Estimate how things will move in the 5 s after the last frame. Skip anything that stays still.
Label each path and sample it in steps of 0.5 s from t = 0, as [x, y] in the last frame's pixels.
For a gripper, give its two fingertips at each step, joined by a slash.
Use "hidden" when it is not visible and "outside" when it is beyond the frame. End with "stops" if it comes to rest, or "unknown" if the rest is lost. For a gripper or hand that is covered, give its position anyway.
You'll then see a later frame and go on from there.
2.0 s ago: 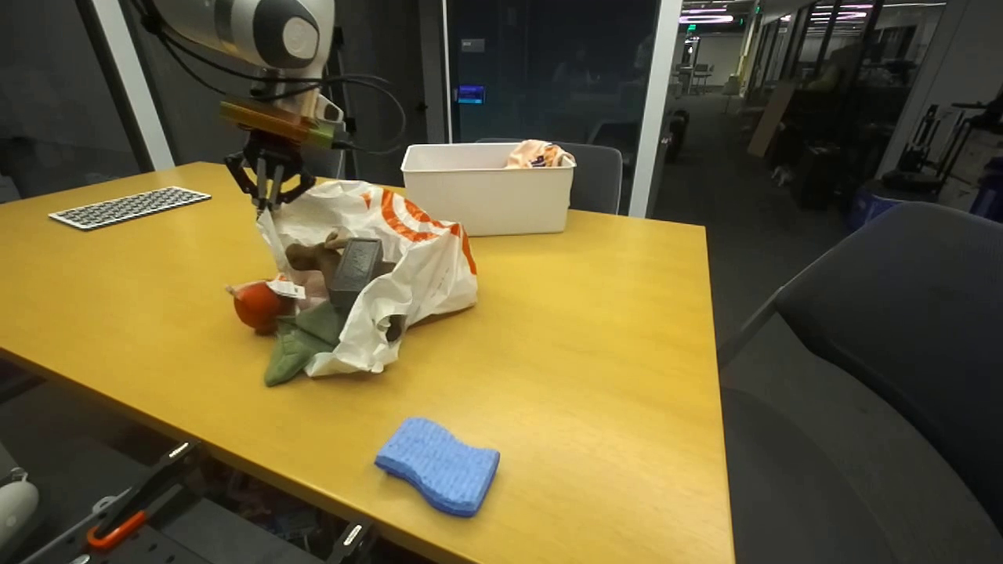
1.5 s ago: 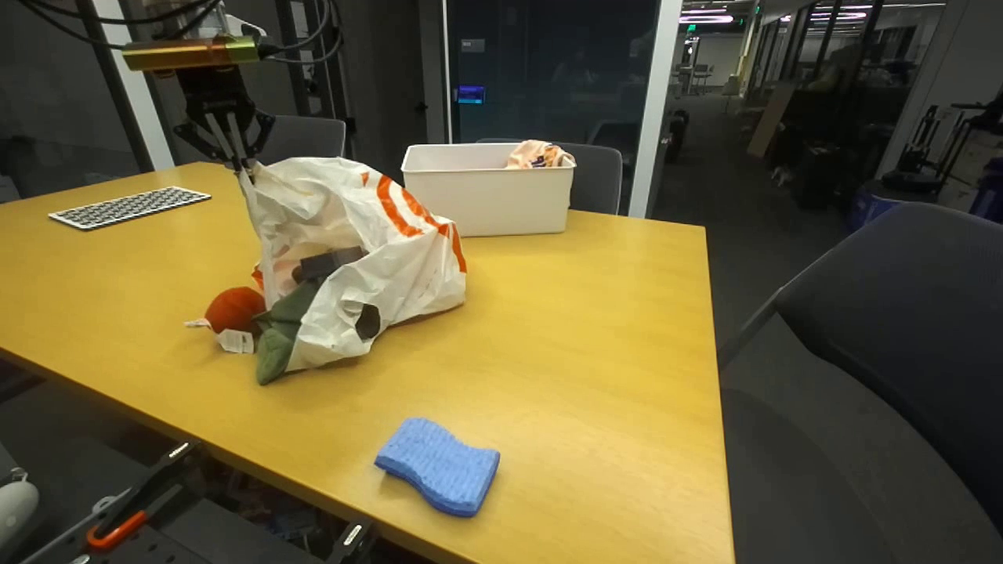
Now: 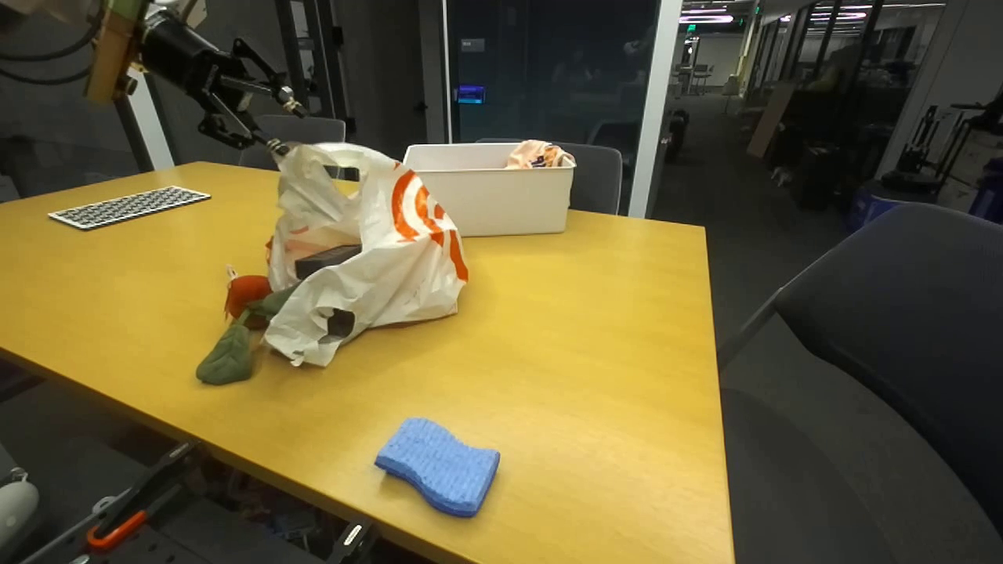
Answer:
white and orange plastic bag: [367, 255] [364, 262] [364, 263] [364, 265] [364, 267] [362, 268] [349, 268] stops
red plush radish with green leaves: [246, 321] [246, 321] [246, 321] [246, 321] [247, 321] [248, 320] [242, 309] [230, 318] [223, 327] stops
dark gray block: [331, 273] [331, 274] [331, 274] [331, 274] [331, 274] [331, 274] [321, 278] [315, 281] stops
gripper: [305, 116]/[288, 150] [265, 133]/[220, 176] [286, 232]/[231, 266] [273, 267]/[216, 298] [283, 291]/[229, 319] [276, 301]/[252, 313] [249, 297]/[240, 301] [266, 272]/[221, 290] [257, 266]/[188, 289] [239, 279]/[168, 302] [256, 301]/[198, 323]

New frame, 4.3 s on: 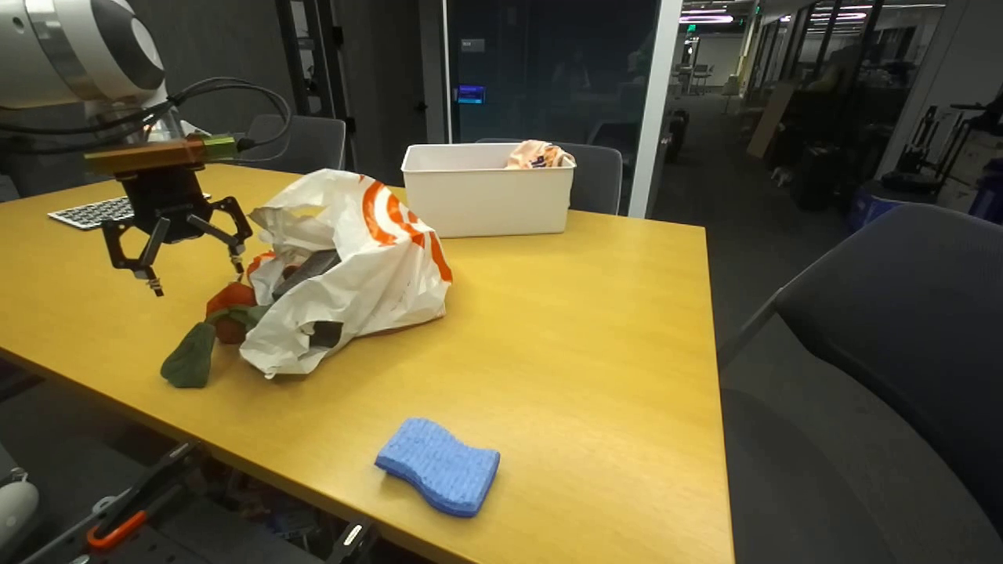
red plush radish with green leaves: [223, 327] [223, 327] [227, 326] [227, 325] [227, 282] [264, 228] [320, 215] [335, 218] [349, 233] [355, 256] [362, 259]
gripper: [239, 273]/[166, 295] [248, 292]/[180, 315] [257, 305]/[221, 320] [246, 309]/[237, 312] [220, 258]/[210, 262] [256, 199]/[250, 205] [324, 175]/[321, 183] [327, 196]/[324, 203] [355, 207]/[350, 213] [372, 247]/[367, 253] [361, 240]/[356, 244]

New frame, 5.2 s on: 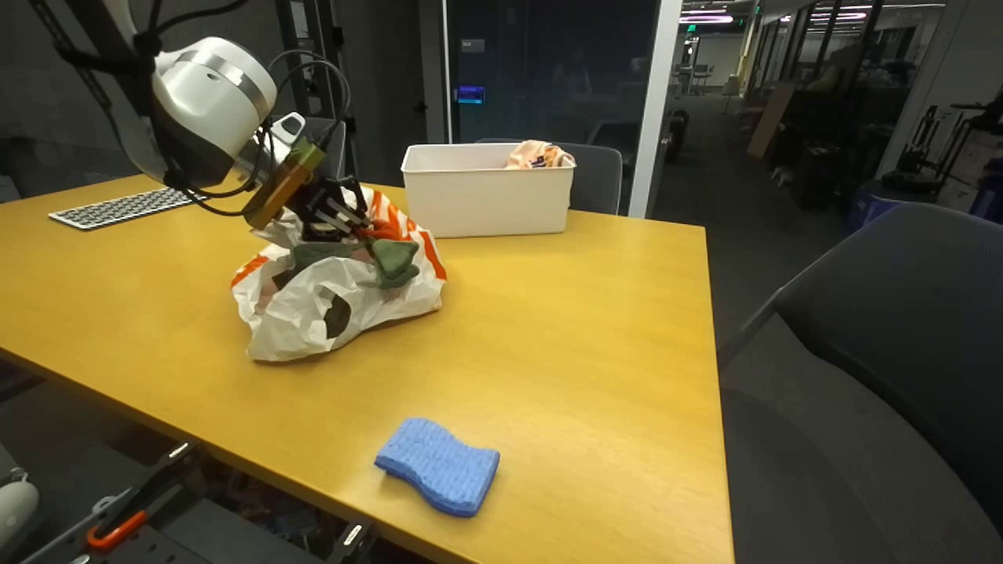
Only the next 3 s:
white and orange plastic bag: [339, 277] [339, 276] [340, 274] [319, 266] [290, 257] [279, 271] [279, 280]
red plush radish with green leaves: [365, 257] [370, 260] [375, 263] [374, 270] [367, 271] [358, 272] [354, 274]
dark gray block: [318, 287] [318, 286] [318, 285] [310, 289] [304, 291] [293, 297] [288, 301]
brown plush toy: [293, 284] [295, 282] [296, 281] [284, 287] [277, 294] [258, 304] [248, 309]
gripper: [376, 236]/[372, 241] [380, 244]/[376, 250] [370, 216]/[353, 243] [320, 189]/[280, 230] [283, 120]/[247, 174] [277, 59]/[260, 133] [252, 80]/[227, 146]

